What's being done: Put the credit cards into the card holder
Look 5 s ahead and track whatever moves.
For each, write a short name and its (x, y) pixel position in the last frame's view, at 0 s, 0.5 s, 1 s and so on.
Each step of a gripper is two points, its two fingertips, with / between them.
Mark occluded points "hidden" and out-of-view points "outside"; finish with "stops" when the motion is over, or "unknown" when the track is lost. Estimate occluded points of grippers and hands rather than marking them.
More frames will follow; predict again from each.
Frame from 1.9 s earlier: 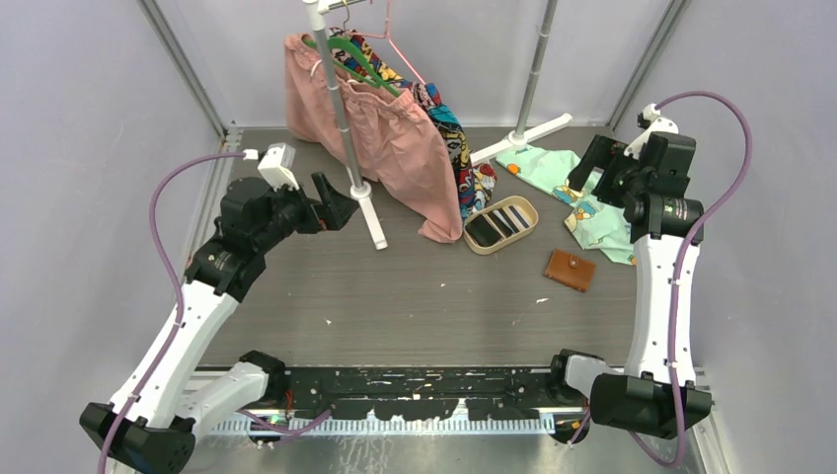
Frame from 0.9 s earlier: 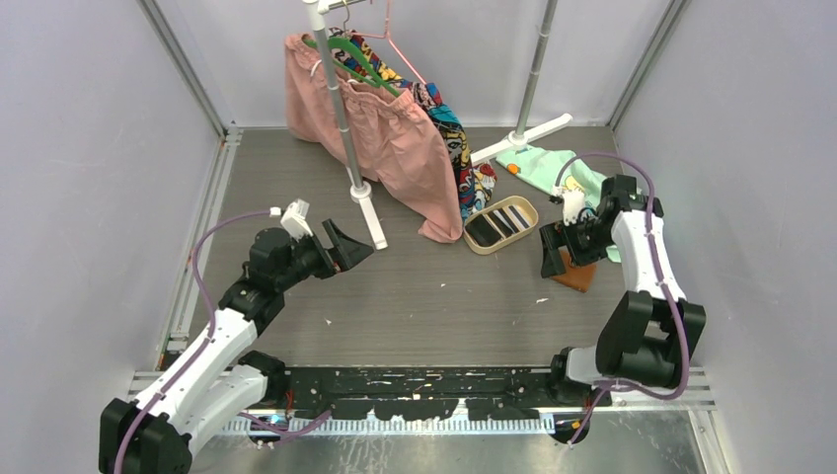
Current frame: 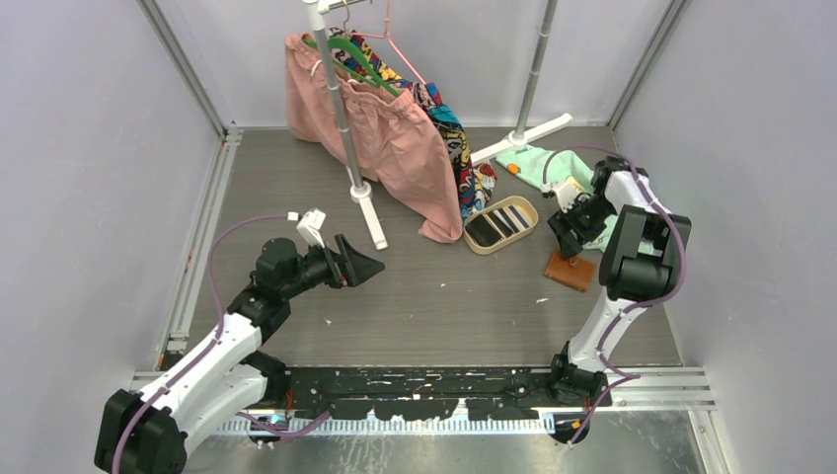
brown leather card holder: (570, 270) (533, 283) (496, 297) (482, 300) (469, 304) (467, 301) (467, 299) (467, 299) (461, 300) stops
robot's left gripper: (364, 264)/(383, 264) (367, 269)/(386, 270) (373, 277)/(391, 279) (388, 298)/(407, 306) (420, 303)/(436, 318) (437, 301)/(448, 315) (437, 293)/(450, 303) (433, 297)/(445, 301) (436, 297)/(446, 301) stops
robot's right gripper: (564, 258)/(579, 245) (555, 278)/(561, 270) (499, 283)/(500, 282) (488, 277)/(502, 265) (490, 310)/(482, 283) (477, 295)/(476, 288) (474, 288)/(473, 281) (491, 297)/(489, 280) (475, 312)/(472, 304) (464, 296)/(462, 277) (463, 284)/(463, 281)

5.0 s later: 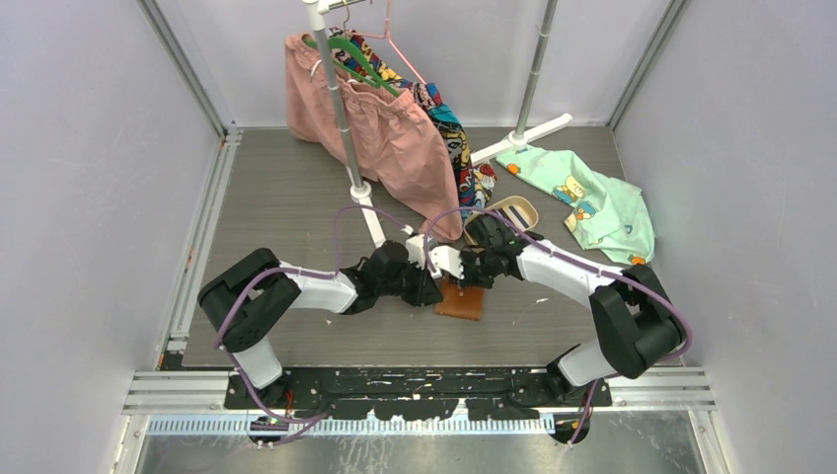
robot's left gripper: (441, 297)/(442, 298) (417, 291)/(428, 296) (410, 288)/(423, 292) (420, 288)/(432, 299) (423, 283)/(436, 300) (420, 292)/(430, 312) (436, 290)/(441, 299) (472, 290)/(477, 295) (468, 293)/(474, 298) (436, 290)/(445, 297) (432, 303)/(440, 304)
robot's right gripper: (463, 283)/(463, 281) (469, 271)/(469, 270) (463, 284)/(463, 283) (463, 277)/(463, 277) (464, 272)/(464, 272) (481, 274)/(481, 274) (495, 289)/(497, 285) (498, 268)/(507, 257) (488, 287)/(489, 284) (489, 291)/(490, 289) (472, 319)/(471, 293)

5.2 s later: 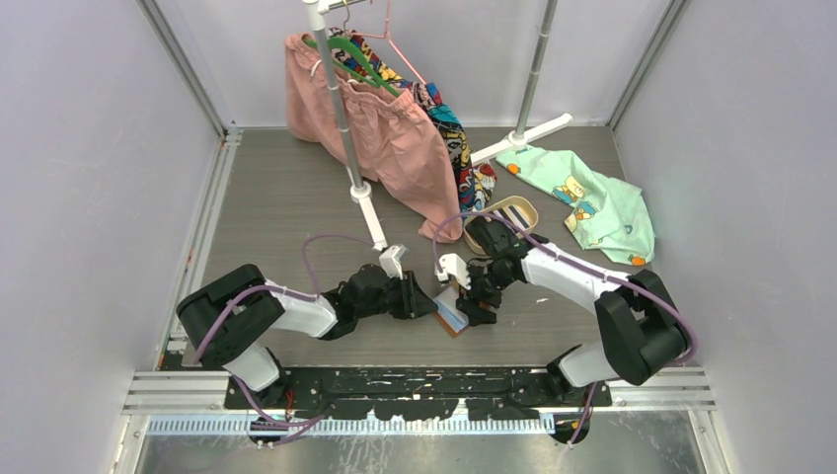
robot's left gripper: (431, 305)/(437, 306) (431, 306)/(436, 306) (434, 305)/(438, 305) (434, 305)/(438, 305) (434, 305)/(438, 306) (427, 300)/(431, 300) (426, 284)/(435, 285) (426, 295)/(436, 296) (428, 301)/(436, 302) (433, 303)/(439, 304) (444, 299)/(449, 299)
robot's right gripper: (470, 323)/(470, 296) (452, 319)/(460, 290) (444, 316)/(459, 290) (446, 314)/(463, 290) (451, 308)/(463, 292) (457, 301)/(461, 296) stops

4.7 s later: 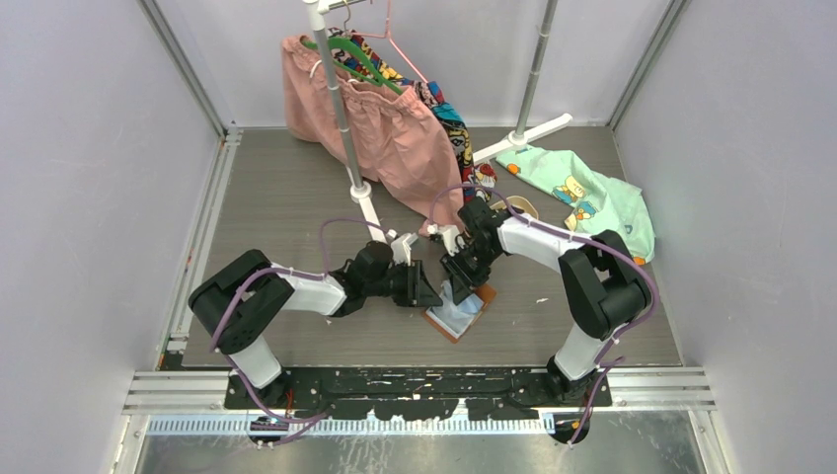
robot's left gripper: (436, 302)/(442, 302) (445, 301)/(452, 300) (452, 299)/(459, 297) (460, 286)/(467, 285) (460, 284)/(466, 284) (460, 286)/(466, 285) (443, 266)/(452, 270) (402, 242)/(426, 259) (412, 261)/(430, 271) (427, 264)/(437, 266) (439, 256)/(448, 255)
robot's right gripper: (455, 302)/(459, 299) (454, 299)/(461, 294) (456, 292)/(468, 286) (470, 272)/(481, 266) (481, 296)/(481, 291) (485, 296)/(485, 293) (481, 279)/(482, 272) (501, 203)/(517, 198) (495, 216)/(510, 216) (489, 224)/(500, 226) (486, 227)/(496, 230)

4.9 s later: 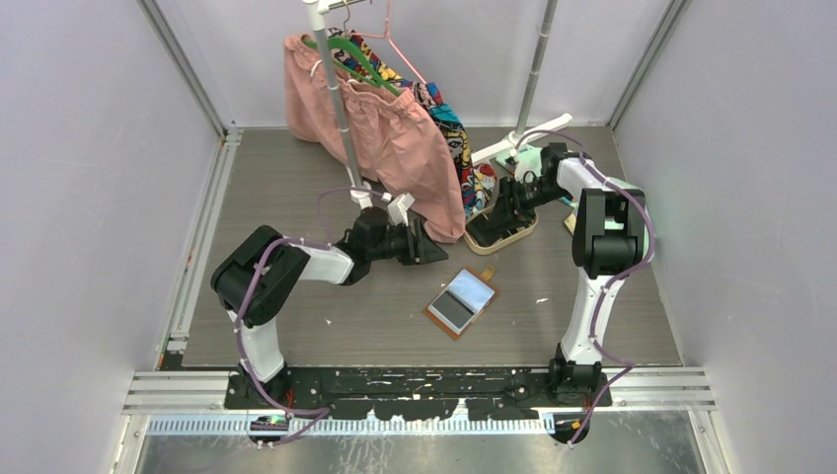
beige oval tray: (500, 225) (494, 228) (490, 230) (484, 232) stops
robot's right gripper: (486, 226)/(496, 229) (477, 231)/(486, 233) (472, 229)/(479, 233) (465, 233)/(470, 236) (467, 230)/(474, 234) (468, 232)/(476, 235) (458, 231)/(463, 234) (453, 238)/(458, 241) (451, 243)/(457, 246) (462, 239)/(464, 240) (464, 239)/(467, 241)

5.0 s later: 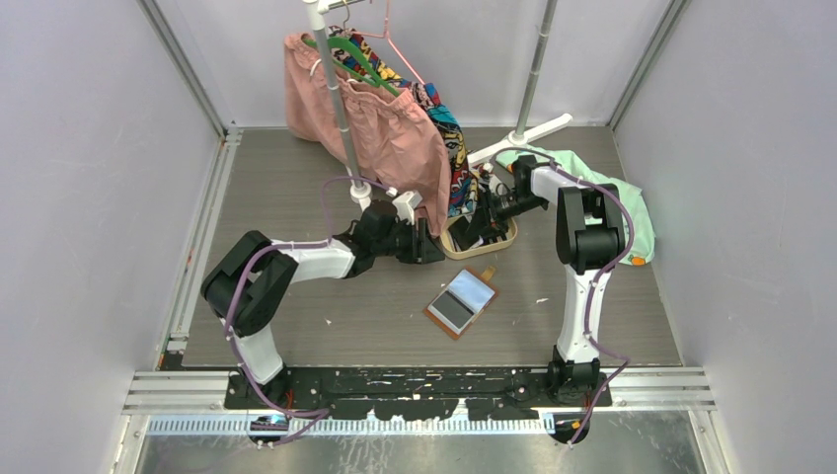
white credit card: (479, 233) (476, 230) (479, 229) (488, 229) (477, 241) (462, 262) (468, 254) (463, 257) (455, 263) (442, 280) (437, 289)
robot's left gripper: (433, 255)/(444, 256) (433, 254)/(444, 255) (431, 255)/(442, 256) (422, 252)/(434, 253) (436, 263)/(443, 263) (448, 250)/(452, 254) (440, 252)/(445, 258) (448, 248)/(452, 255) (449, 253)/(450, 253) (425, 273)/(426, 273) (426, 282)/(427, 282)
robot's right gripper: (464, 239)/(467, 241) (466, 236)/(470, 239) (477, 236)/(477, 236) (494, 229)/(494, 230) (479, 249)/(479, 249) (468, 270)/(468, 270) (476, 258)/(476, 258) (469, 262)/(469, 262) (473, 268)/(469, 258) (492, 290)/(490, 277) (499, 291)/(498, 288)

